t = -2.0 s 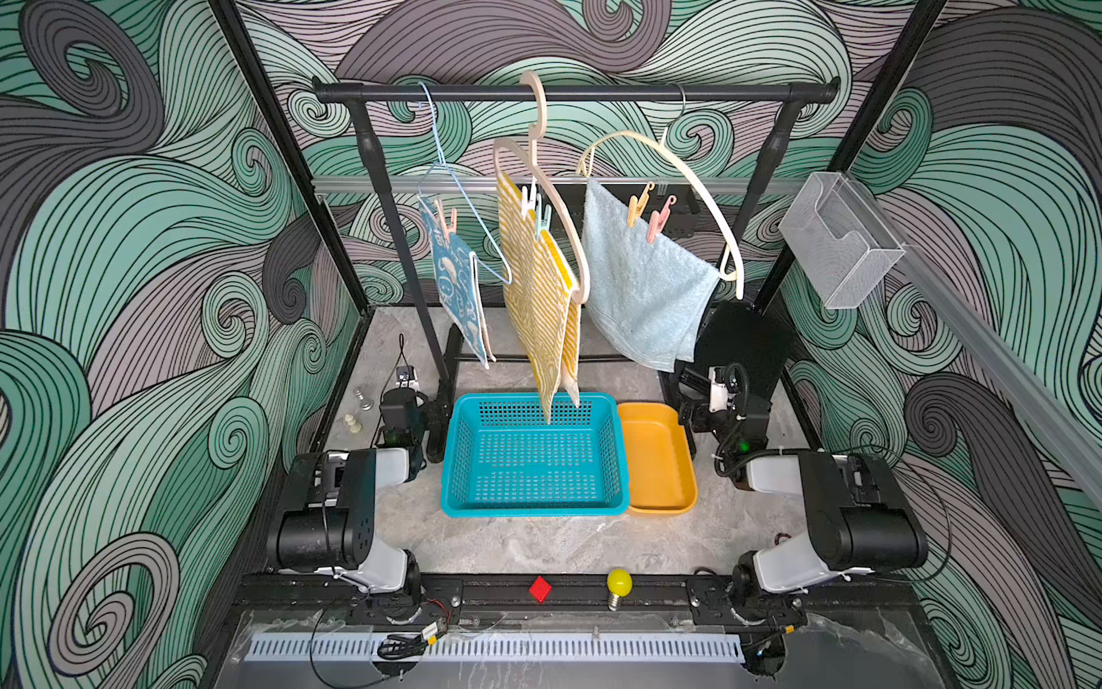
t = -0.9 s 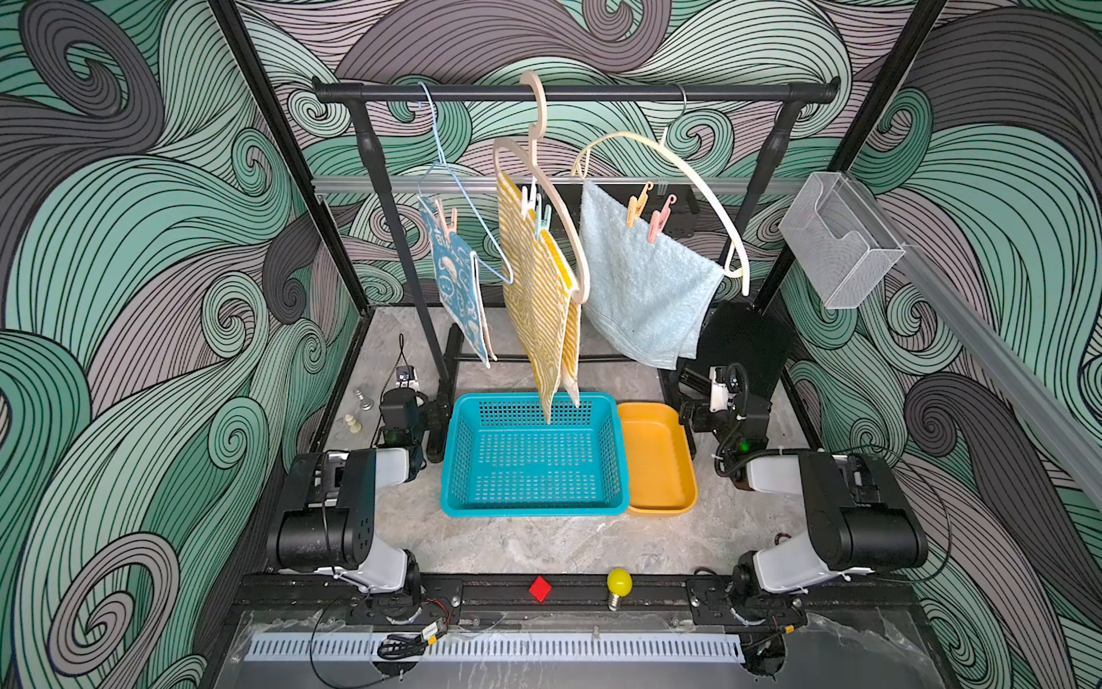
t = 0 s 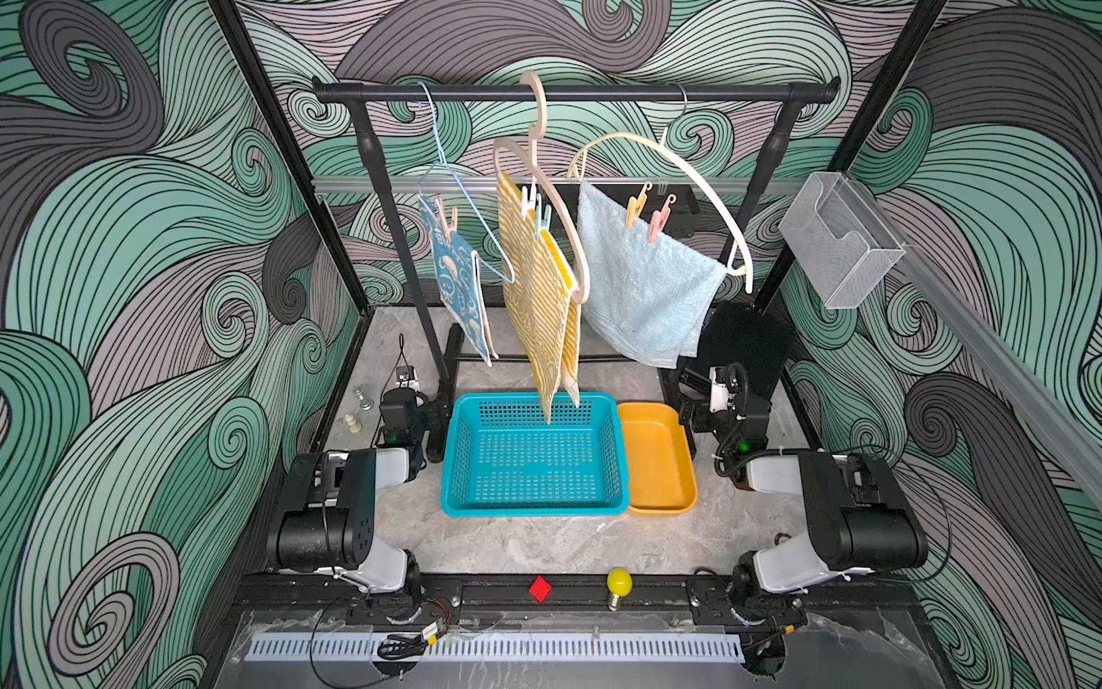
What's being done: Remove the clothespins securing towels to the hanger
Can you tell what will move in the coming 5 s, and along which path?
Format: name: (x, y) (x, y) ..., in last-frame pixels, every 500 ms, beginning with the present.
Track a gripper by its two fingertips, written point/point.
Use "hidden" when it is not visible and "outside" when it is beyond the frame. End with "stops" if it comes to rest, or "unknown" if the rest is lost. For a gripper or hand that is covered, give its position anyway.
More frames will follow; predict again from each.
cream plastic hanger: (665, 191) (666, 189) (666, 189) (666, 189) (666, 189) (666, 189) (669, 185) (687, 174) (703, 178) (707, 207) (701, 236)
light blue towel: (644, 284) (644, 284) (644, 284) (644, 284) (644, 284) (644, 284) (644, 280) (653, 276) (668, 280) (667, 304) (666, 329)
pink clothespin: (659, 219) (659, 219) (659, 219) (659, 219) (659, 219) (659, 218) (660, 215) (674, 205) (689, 209) (695, 238) (691, 265)
orange clothespin: (637, 205) (637, 205) (637, 205) (637, 205) (637, 205) (636, 205) (637, 202) (651, 190) (668, 191) (673, 217) (667, 245)
robot's left gripper: (402, 400)/(442, 395) (409, 395)/(431, 393) (401, 358)/(426, 352) (406, 354)/(433, 347) (404, 345)/(432, 340) (407, 344)/(434, 339) (406, 344)/(434, 340) (402, 345)/(430, 341) (400, 346)/(429, 342) (398, 352)/(427, 348) (403, 363)/(432, 360)
robot's right gripper: (679, 394)/(717, 393) (702, 355)/(742, 358) (719, 347)/(761, 353) (739, 322)/(779, 316) (737, 249)/(770, 247) (732, 238)/(752, 238) (730, 240)/(733, 240) (745, 232)/(748, 232) (763, 239)/(767, 238) (772, 277)/(776, 276) (769, 321)/(773, 320)

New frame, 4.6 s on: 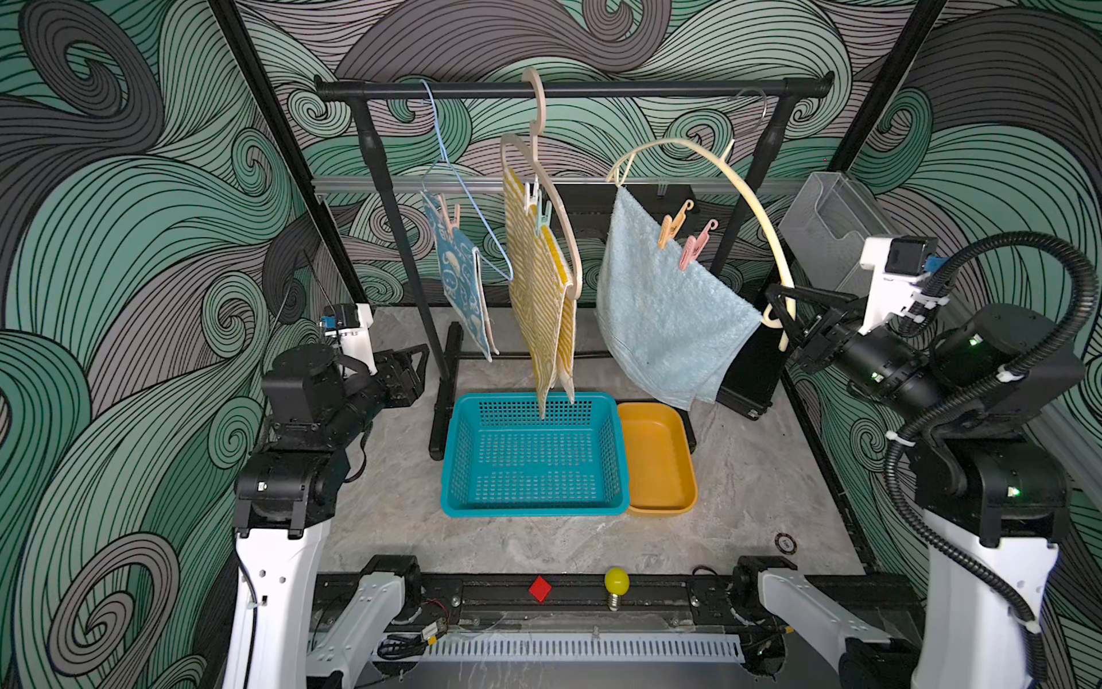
cream plastic hanger: (708, 214) (700, 241) (692, 269) (661, 292) (628, 296) (593, 315) (561, 336) (530, 357) (513, 368) (519, 355) (535, 358)
light blue towel: (666, 310) (665, 333) (665, 357) (641, 379) (603, 386) (578, 397) (556, 415) (534, 434) (528, 446) (530, 430) (539, 431)
pink clothespin: (696, 245) (690, 270) (684, 296) (649, 322) (625, 329) (593, 346) (563, 365) (534, 384) (522, 394) (527, 380) (540, 381)
orange clothespin: (673, 224) (665, 251) (658, 277) (621, 303) (592, 312) (559, 335) (531, 358) (504, 381) (493, 391) (499, 375) (512, 375)
robot's left gripper: (398, 352)/(427, 349) (403, 365)/(432, 362) (411, 384)/(439, 382) (420, 397)/(447, 397) (427, 394)/(453, 397) (431, 396)/(456, 398) (429, 398)/(455, 400) (429, 405)/(454, 407) (436, 403)/(460, 405) (442, 392)/(465, 394) (444, 390)/(466, 393)
robot's right gripper: (771, 287)/(775, 286) (769, 324)/(773, 323) (761, 337)/(764, 336) (738, 360)/(740, 357) (727, 360)/(728, 357) (692, 365)/(693, 361) (640, 373)/(640, 370) (615, 383)/(616, 381) (598, 394)/(598, 392) (596, 385)/(597, 382) (614, 383)/(615, 380)

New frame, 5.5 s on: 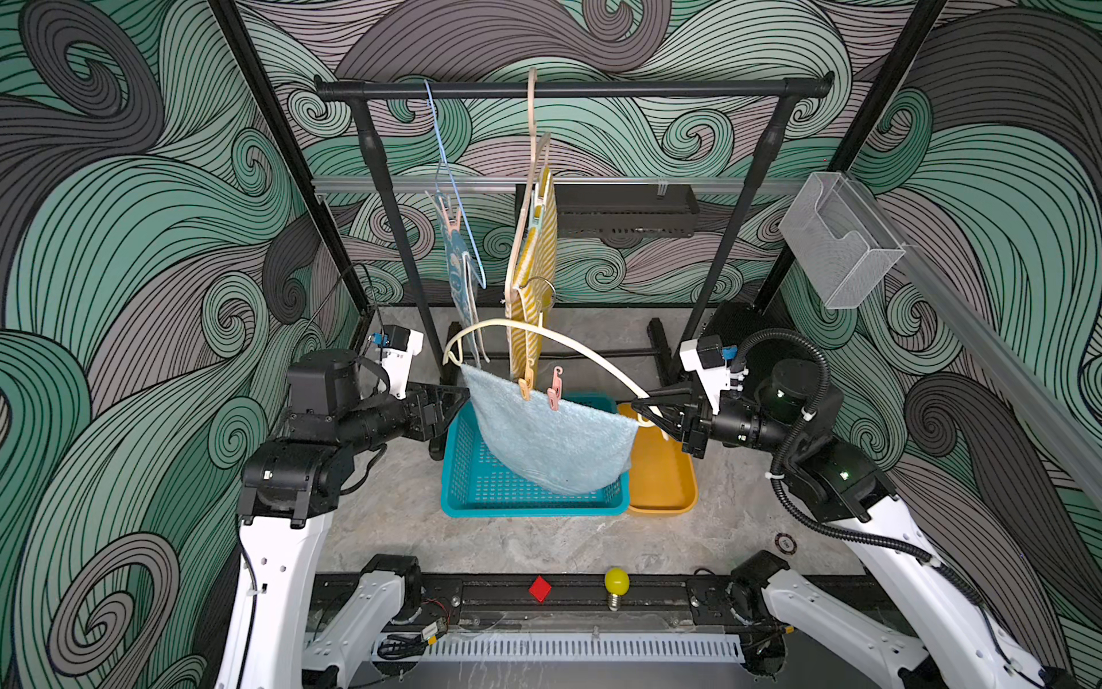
cream plastic hanger: (551, 365) (542, 389) (523, 388) (511, 392) (508, 398) (508, 402) (509, 406) (512, 419) (514, 431) (515, 445) (515, 456)
light blue towel: (549, 438) (546, 455) (530, 458) (515, 459) (513, 462) (513, 464) (516, 466) (518, 472) stops
pink clothespin: (554, 388) (546, 411) (525, 410) (509, 412) (508, 419) (508, 424) (509, 428) (516, 442) (523, 455) (524, 472) (525, 488)
orange clothespin: (525, 381) (517, 407) (497, 407) (484, 409) (482, 417) (482, 421) (483, 425) (489, 442) (495, 453) (498, 471) (499, 487)
robot's left gripper: (446, 390)/(469, 393) (448, 390)/(470, 394) (452, 384)/(475, 387) (464, 366)/(482, 368) (472, 361)/(487, 364) (486, 358)/(498, 360) (496, 358)/(497, 358) (503, 376)/(504, 376) (515, 390)/(516, 390) (516, 406)/(517, 406) (519, 422)/(520, 422)
robot's right gripper: (632, 403)/(634, 399) (625, 419)/(625, 416) (595, 405)/(596, 402) (579, 409)/(579, 406) (576, 415)/(577, 413) (575, 419)/(576, 417) (575, 419)/(576, 416) (585, 427)/(594, 407) (598, 447)/(606, 423) (573, 490)/(581, 461) (547, 517)/(556, 485)

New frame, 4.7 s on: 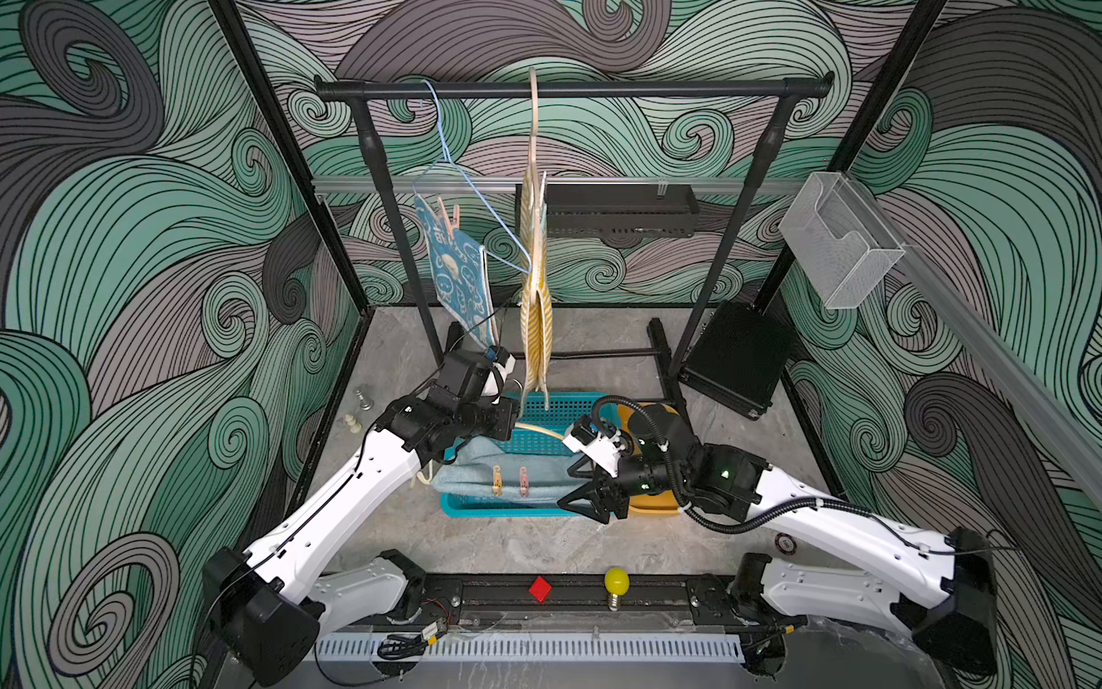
orange clothespin: (498, 479) (499, 493) stops
robot's right gripper: (559, 505)/(568, 476) (542, 522)/(550, 491) (529, 524)/(536, 491) (519, 521)/(526, 490) (518, 516)/(525, 490) (517, 512)/(523, 488) (520, 512)/(525, 493) (520, 506)/(523, 494) (520, 497)/(521, 494) (521, 493)/(522, 489) (523, 483)/(525, 478)

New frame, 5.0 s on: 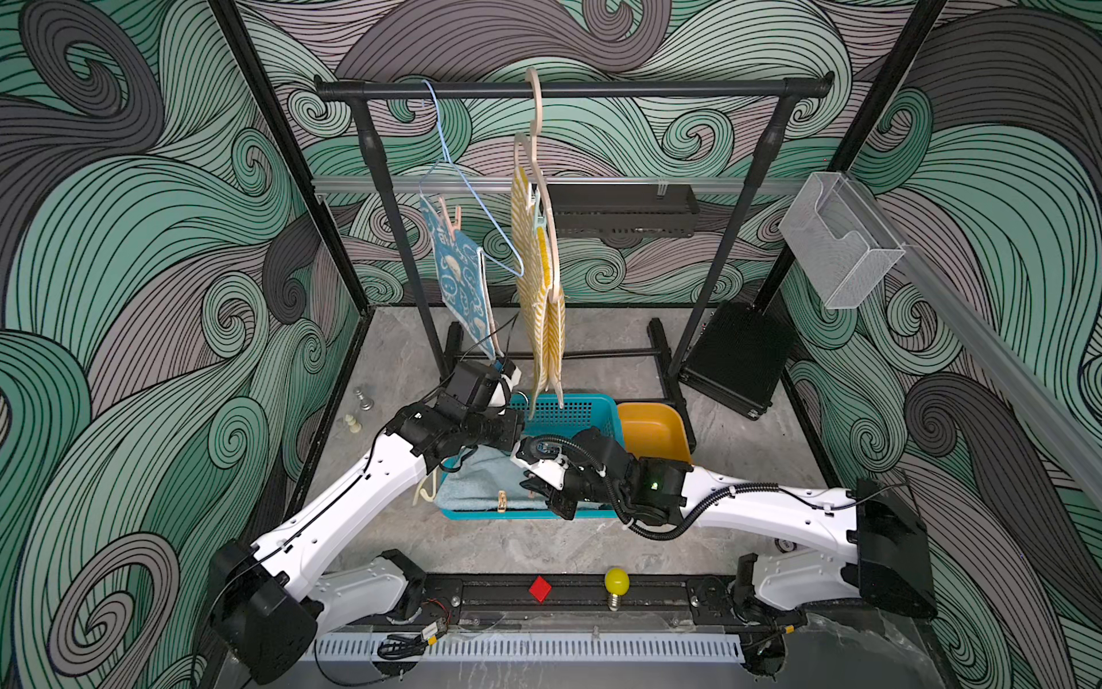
pink clothespin: (530, 486) (548, 480) (577, 465) (613, 445) (647, 424) (653, 424) (654, 424) (654, 424) (649, 425) (642, 426) (637, 427)
robot's right gripper: (523, 483)/(525, 478) (535, 474)/(537, 469) (570, 468)/(573, 463) (614, 434)/(617, 431) (646, 412)/(650, 412) (654, 411)/(658, 412) (656, 414)/(660, 415) (656, 414)/(660, 414) (651, 415)/(667, 417) (647, 407)/(668, 408) (615, 423)/(631, 410)

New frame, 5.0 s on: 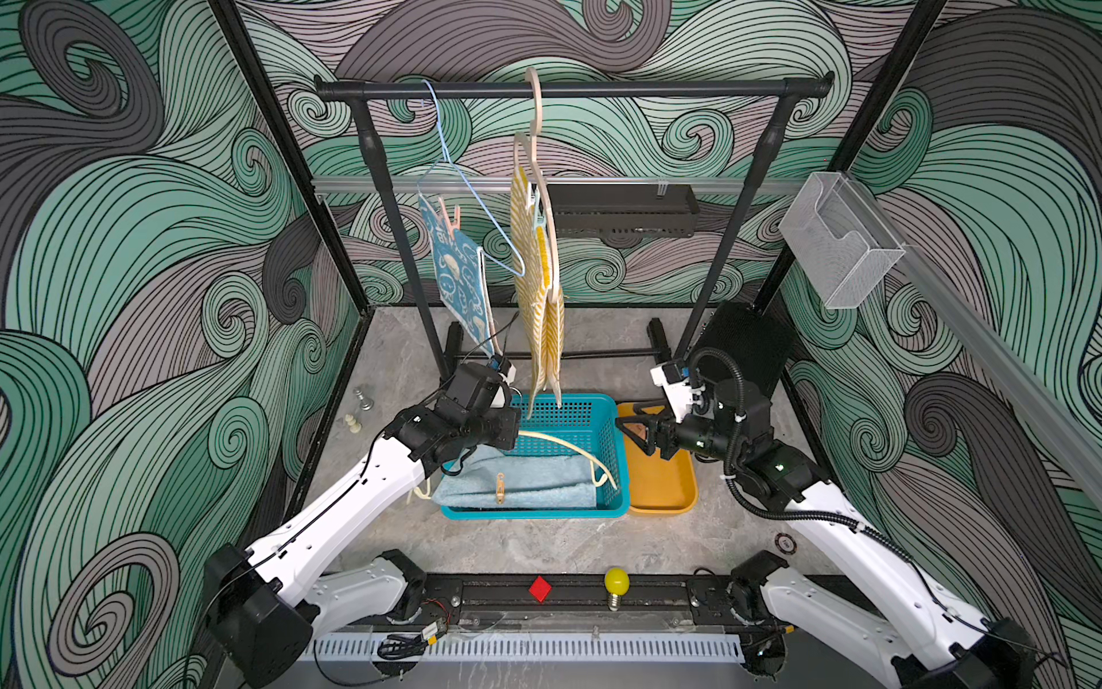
robot's right gripper: (615, 423)/(631, 410) (559, 486)/(567, 459) (520, 517)/(526, 486) (503, 514)/(510, 483) (493, 509)/(501, 482) (493, 504)/(498, 484) (492, 501)/(497, 485) (492, 498)/(496, 485) (492, 492)/(495, 485) (500, 487)/(502, 480) (503, 479)/(506, 473)

